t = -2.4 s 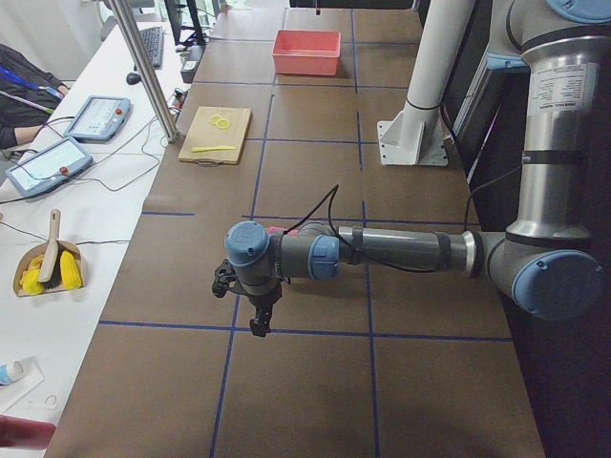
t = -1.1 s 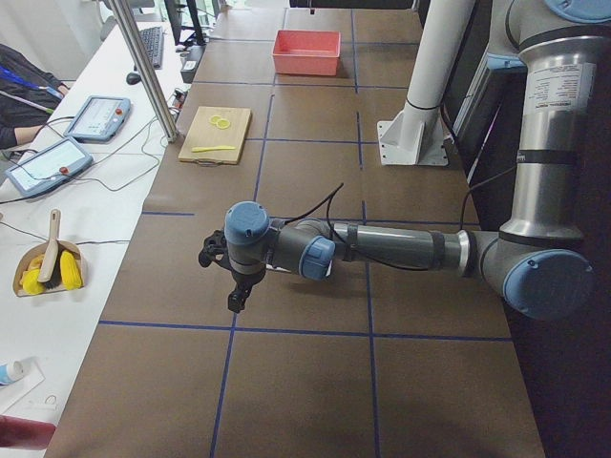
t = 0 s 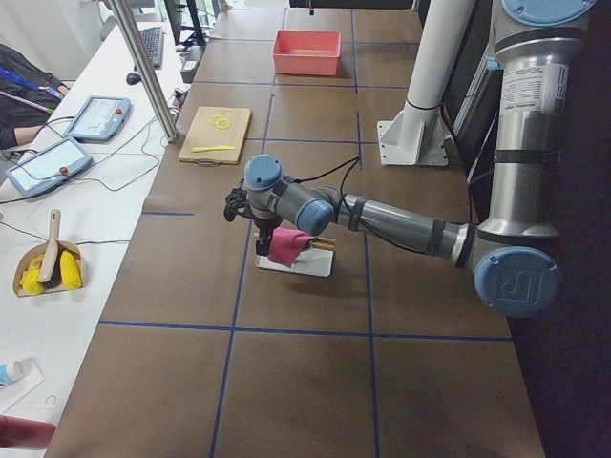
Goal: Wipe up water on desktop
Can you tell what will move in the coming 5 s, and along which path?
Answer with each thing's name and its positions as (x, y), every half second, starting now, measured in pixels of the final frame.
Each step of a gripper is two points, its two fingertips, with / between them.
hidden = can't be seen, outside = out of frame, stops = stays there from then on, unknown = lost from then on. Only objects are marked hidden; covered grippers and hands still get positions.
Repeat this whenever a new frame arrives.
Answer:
pink cloth: (287, 245) (287, 245) (287, 245) (287, 243) (287, 231) (287, 219) (288, 194) (290, 162) (292, 132) (291, 116) (293, 106)
robot's left gripper: (270, 249)/(277, 223) (278, 251)/(284, 227) (280, 247)/(283, 236) (281, 242)/(281, 240) (282, 239)/(282, 238) (283, 216)/(283, 216) (273, 185)/(272, 184) (279, 144)/(278, 143) (291, 112)/(290, 112) (297, 96)/(296, 96) (288, 90)/(287, 90)
robot's right gripper: (312, 16)/(309, 9) (312, 16)/(310, 9) (312, 16)/(310, 9) (312, 16)/(310, 9) (312, 16)/(310, 9) (311, 16)/(309, 8) (306, 17)/(301, 10) (300, 32)/(290, 26) (300, 50)/(286, 46) (305, 68)/(288, 65) (319, 81)/(300, 78)

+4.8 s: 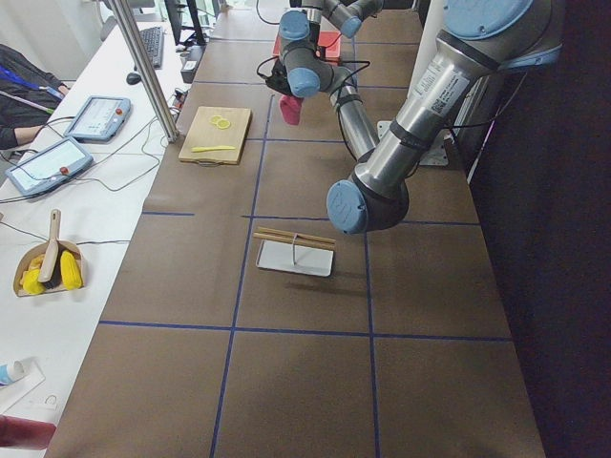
pink cloth: (291, 108) (295, 104) (300, 100) (301, 100) (302, 100) (302, 99) (299, 93) (297, 87) (296, 81) stops
robot's left gripper: (292, 92)/(291, 92) (291, 89)/(290, 88) (301, 84)/(300, 83) (302, 82)/(301, 82) (302, 82)/(301, 82) (302, 81)/(301, 80) (309, 94)/(294, 81) (303, 119)/(292, 97) (289, 165)/(290, 142) (276, 217)/(287, 195) (280, 275)/(289, 249)
robot's right gripper: (312, 75)/(294, 72) (323, 86)/(304, 82) (325, 88)/(305, 84) (322, 90)/(308, 87) (316, 90)/(316, 90) (316, 89)/(316, 89) (313, 88)/(312, 88) (303, 85)/(303, 85) (299, 78)/(299, 78) (301, 74)/(301, 73) (302, 73)/(302, 73)

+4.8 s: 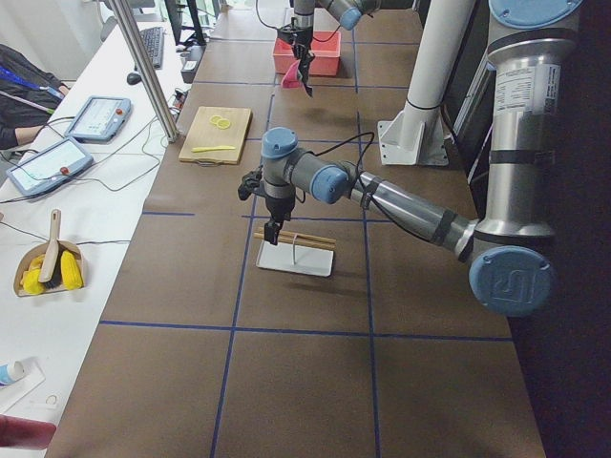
pink cloth: (296, 77) (299, 80) (303, 92) (309, 111) (312, 127) (310, 134) (309, 123) (311, 102) (312, 90) (309, 94) (306, 98)
robot's left gripper: (274, 247)/(287, 225) (293, 308)/(299, 277) (306, 335)/(310, 300) stops
robot's right gripper: (302, 73)/(302, 73) (303, 73)/(302, 73) (313, 84)/(313, 84) (318, 102)/(318, 102) (312, 130)/(312, 130) (313, 135)/(313, 135) (312, 114)/(312, 114) (317, 88)/(317, 87) (317, 88)/(317, 88) (311, 117)/(311, 116) (309, 121)/(308, 121)

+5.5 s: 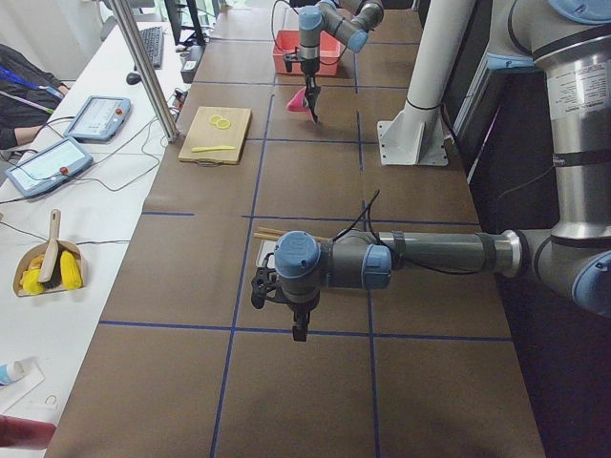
pink cloth: (303, 102) (292, 73) (288, 52) (297, 52) (306, 52) stops
robot's left gripper: (302, 333)/(307, 298) (300, 329)/(305, 295) (299, 327)/(305, 294) (299, 327)/(304, 293) (298, 326)/(304, 292) (297, 324)/(303, 291) (295, 328)/(304, 296) (295, 332)/(306, 299) (283, 326)/(295, 294) (278, 322)/(291, 291) (277, 321)/(291, 290)
robot's right gripper: (309, 94)/(309, 93) (297, 59)/(297, 59) (300, 31)/(300, 30) (307, 14)/(307, 14) (308, 6)/(308, 5) (309, 5)/outside (315, 5)/outside (320, 9)/outside stops

